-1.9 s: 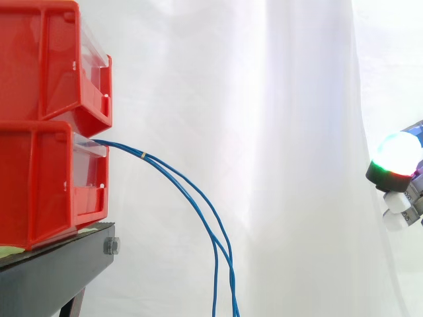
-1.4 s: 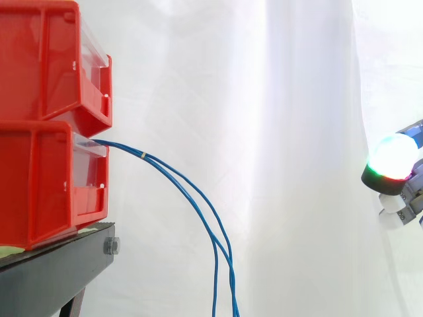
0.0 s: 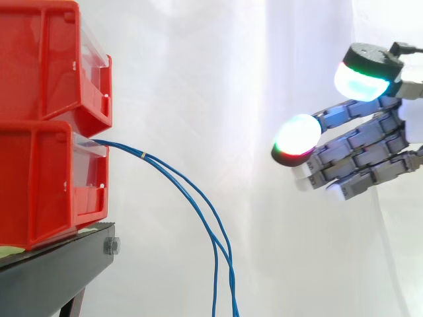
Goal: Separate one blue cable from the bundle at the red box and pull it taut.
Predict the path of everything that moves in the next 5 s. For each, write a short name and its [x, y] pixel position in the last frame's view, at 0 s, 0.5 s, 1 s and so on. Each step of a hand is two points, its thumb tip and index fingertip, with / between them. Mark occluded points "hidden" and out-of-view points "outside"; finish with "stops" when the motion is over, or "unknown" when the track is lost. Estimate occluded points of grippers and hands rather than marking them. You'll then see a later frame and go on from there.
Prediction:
five-fingered robot hand: [358, 84]/[297, 136] [323, 103]/[263, 153] [294, 122]/[234, 171] [273, 141]/[211, 188] [249, 158]/[182, 206] [233, 167]/[162, 217] [226, 163]/[156, 216] [219, 160]/[149, 215] [213, 157]/[146, 211] [209, 152]/[147, 203] [206, 148]/[148, 195]

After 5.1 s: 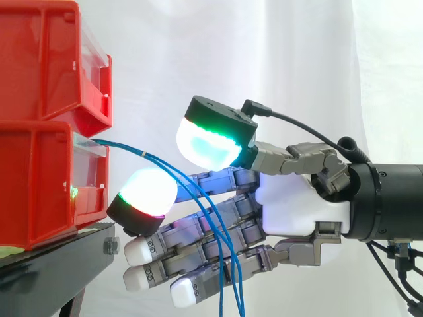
blue cable with yellow tape: [206, 197] [217, 191] [228, 185] [246, 177] [232, 175] [226, 176] [226, 179] [227, 182] [228, 183] [231, 182] [233, 182]
pair of blue cables: [198, 203] [209, 193] [220, 182] [235, 167] [223, 170] [219, 174] [219, 179] [219, 183] [221, 184] [223, 182] [225, 181]
five-fingered robot hand: [205, 147]/[149, 193] [202, 141]/[154, 182] [200, 136]/[159, 171] [199, 115]/[162, 155] [196, 123]/[164, 156] [196, 129]/[167, 161] [199, 136]/[171, 169] [201, 143]/[175, 177] [201, 143]/[178, 179] [200, 140]/[179, 178] [199, 138]/[180, 177]

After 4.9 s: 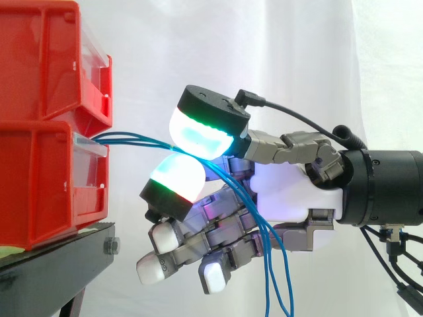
blue cable with yellow tape: [233, 182] [232, 181] [231, 181] [228, 183] [228, 183] [232, 182] [240, 180] [230, 183] [219, 186] [227, 181] [231, 179]
pair of blue cables: [225, 181] [224, 181] [224, 182] [221, 185] [222, 185] [223, 184] [226, 182] [219, 187] [211, 189] [216, 185] [220, 183]
five-fingered robot hand: [198, 137]/[180, 177] [204, 141]/[180, 178] [209, 144]/[180, 178] [199, 143]/[178, 180] [197, 140]/[177, 178] [204, 149]/[178, 176] [223, 175]/[181, 174] [206, 156]/[172, 177] [196, 145]/[168, 179] [199, 136]/[173, 176] [199, 133]/[176, 175]

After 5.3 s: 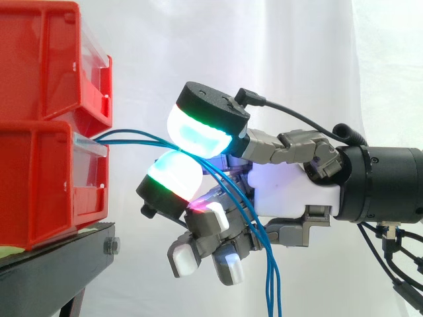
blue cable with yellow tape: [228, 180] [224, 184] [231, 182] [231, 183] [230, 185] [230, 187] [224, 188] [218, 189] stops
pair of blue cables: [221, 182] [218, 186] [218, 186] [218, 187] [218, 189] [214, 192] [211, 192] [209, 192] stops
five-fingered robot hand: [196, 135]/[176, 175] [200, 142]/[176, 178] [213, 147]/[176, 180] [194, 138]/[175, 179] [196, 143]/[174, 181] [203, 144]/[174, 181] [202, 149]/[172, 181] [202, 153]/[170, 181] [198, 150]/[169, 182] [196, 147]/[170, 182] [200, 152]/[171, 182]

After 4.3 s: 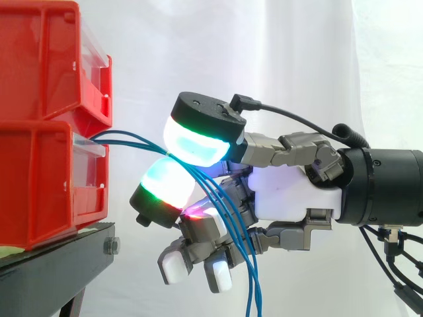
blue cable with yellow tape: [216, 187] [216, 188] [216, 189] [215, 186] [215, 180] [217, 179] [221, 180] [237, 174] [256, 167] [240, 170] [231, 180]
pair of blue cables: [209, 191] [208, 191] [207, 191] [207, 187] [206, 181] [209, 179] [213, 180] [213, 178] [223, 174] [210, 186] [202, 195]
five-fingered robot hand: [194, 145]/[169, 182] [199, 150]/[170, 182] [203, 156]/[171, 182] [207, 155]/[173, 177] [210, 150]/[175, 168] [215, 153]/[177, 166] [222, 160]/[178, 166] [227, 165]/[177, 166] [206, 129]/[176, 160] [198, 120]/[173, 155] [219, 159]/[171, 165]

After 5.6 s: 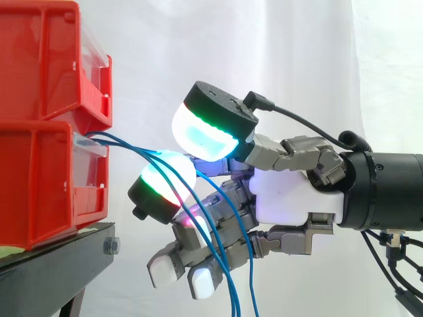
blue cable with yellow tape: [218, 189] [219, 188] [227, 185] [227, 188] [242, 187] [260, 182] [262, 175] [264, 168] [265, 166] [268, 170] [272, 173]
five-fingered robot hand: [202, 137]/[170, 176] [219, 180]/[169, 175] [218, 143]/[173, 171] [229, 128]/[189, 186] [251, 146]/[209, 207] [269, 144]/[228, 198] [267, 138]/[224, 182] [264, 132]/[220, 166] [261, 143]/[220, 165] [258, 147]/[222, 169] [257, 146]/[223, 169]

